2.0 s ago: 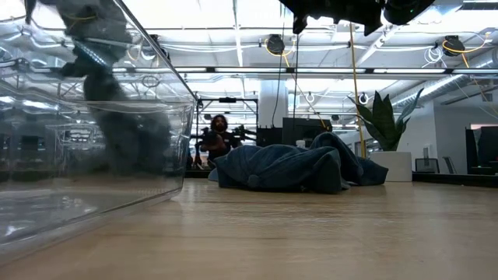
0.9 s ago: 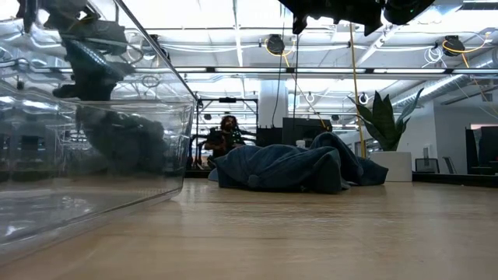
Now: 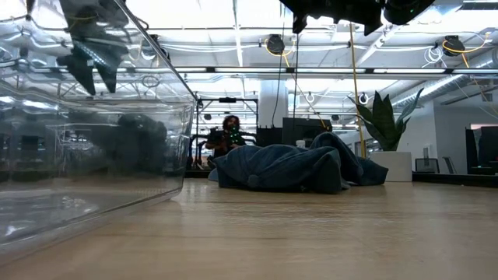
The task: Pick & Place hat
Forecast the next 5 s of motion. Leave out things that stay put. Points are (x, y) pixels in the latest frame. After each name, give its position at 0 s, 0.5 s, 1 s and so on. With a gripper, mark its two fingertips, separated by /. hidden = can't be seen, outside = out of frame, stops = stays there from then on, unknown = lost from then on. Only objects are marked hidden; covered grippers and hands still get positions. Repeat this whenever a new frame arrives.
robot's left gripper: (106, 95)/(125, 92) (106, 103)/(124, 102) (118, 137)/(134, 135) (122, 147)/(139, 143) (118, 159)/(137, 156) (118, 161)/(138, 157) (127, 154)/(141, 151) (139, 122)/(149, 117) (148, 83)/(156, 75) (151, 32)/(152, 17) outside

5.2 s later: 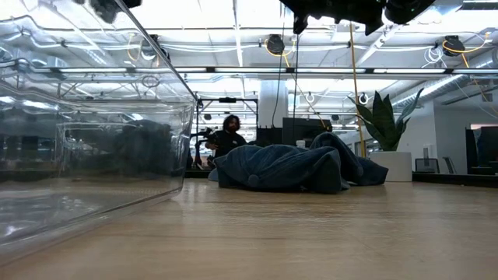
blue denim cap: (338, 161) (338, 161) (338, 161) (338, 161) (338, 161) (338, 161) (338, 161) (337, 161) (329, 139) (315, 102) (301, 65)
blue denim cap: (257, 168) (257, 168) (257, 168) (257, 168) (257, 168) (257, 168) (257, 168) (257, 168) (252, 168) (245, 168) (237, 167)
robot's left gripper: (148, 6)/outside (116, 21)/(103, 10) (120, 23)/(111, 10) (121, 17)/(112, 3) stops
robot's right gripper: outside outside outside (311, 45)/(307, 38) (346, 108)/(344, 100) (356, 143)/(354, 130) (350, 158)/(350, 144) (353, 161)/(356, 144) (351, 159)/(355, 143) (348, 151)/(348, 151) (325, 44)/(325, 44)

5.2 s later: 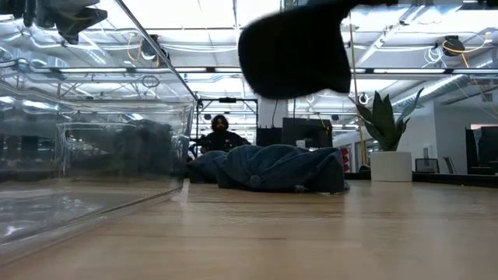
blue denim cap: (296, 50) (317, 56) (308, 73) (286, 69) (267, 72) (259, 75) (255, 74) (233, 64) (230, 49) (236, 24) (261, 34)
robot's left gripper: (120, 16)/(112, 3) (120, 11)/outside outside (141, 35)/(132, 12) (179, 34)/(175, 15) (251, 17)/(254, 3) (256, 30)/(264, 15) (254, 21)/(254, 20) outside outside outside
robot's right gripper: outside outside (298, 28)/(298, 28) (273, 19)/(273, 19) (271, 21)/(271, 21) (264, 18)/(264, 18) (262, 14)/(262, 14) (270, 15)/(270, 15) (298, 19)/(300, 15) (320, 4)/(314, 12) (295, 11)/(291, 15)

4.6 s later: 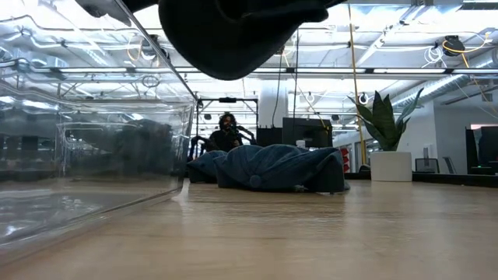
blue denim cap: (237, 19) (267, 38) (297, 57) (311, 66) (301, 62) (292, 62) (276, 60) (236, 30) (170, 34) (134, 23) (95, 25)
robot's left gripper: outside outside (253, 2)/outside outside outside (277, 35)/(284, 22) (252, 30)/(252, 30) outside outside outside outside
robot's right gripper: (313, 2)/(307, 10) (295, 11)/(292, 12) (322, 22)/(322, 22) (326, 22)/(326, 22) (301, 20)/(301, 20) (299, 17)/(299, 17) (297, 14)/(297, 14) (292, 8)/(292, 9) outside outside outside

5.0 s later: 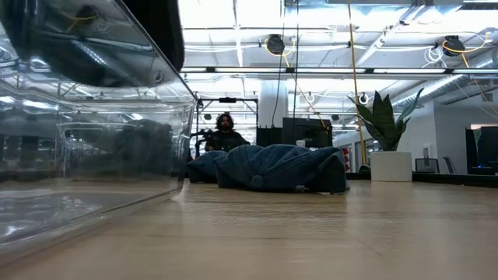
blue denim cap: (95, 25) (87, 47) (84, 70) (81, 76) (76, 84) (74, 85) (64, 92) (59, 93) (54, 94) (51, 107) (47, 121)
robot's left gripper: outside outside outside outside (109, 17)/(109, 17) outside outside outside (70, 18)/outside (42, 110)/(31, 99) (43, 113)/(30, 100)
robot's right gripper: outside (303, 2)/(299, 9) stops

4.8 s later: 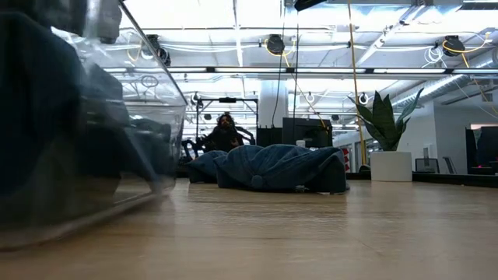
blue denim cap: (282, 169) (282, 169) (282, 169) (282, 169) (283, 170) (285, 169) (291, 165) (290, 164) (294, 158) (300, 138) (306, 118)
robot's left gripper: (45, 125)/(35, 115) (73, 38)/(57, 17) outside (177, 7)/outside (182, 2)/outside (184, 7)/outside (188, 16)/outside (190, 21)/(193, 6) stops
robot's right gripper: (301, 0)/(297, 8) (301, 0)/(297, 8) (303, 67)/(297, 69) (322, 137)/(314, 133) (317, 150)/(303, 137) (322, 183)/(305, 162) (316, 149)/(309, 124) (309, 142)/(309, 120) (323, 162)/(322, 153) (321, 153)/(321, 152) (313, 87)/(313, 87)

